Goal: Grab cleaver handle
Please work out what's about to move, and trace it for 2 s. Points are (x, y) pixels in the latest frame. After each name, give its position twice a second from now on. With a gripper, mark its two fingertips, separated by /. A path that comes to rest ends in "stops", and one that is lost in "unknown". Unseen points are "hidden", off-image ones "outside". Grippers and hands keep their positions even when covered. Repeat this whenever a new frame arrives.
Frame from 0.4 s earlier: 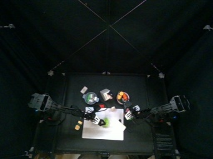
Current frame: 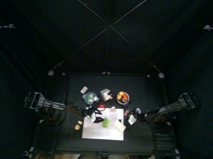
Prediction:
left gripper: (104, 120)/(102, 114) (100, 113)/(99, 103) (94, 109)/(93, 100) (92, 110)/(91, 101) (92, 110)/(91, 102)
right gripper: (127, 122)/(135, 115) (127, 128)/(135, 120) (125, 132)/(132, 124) (125, 133)/(131, 126) (125, 133)/(131, 126)

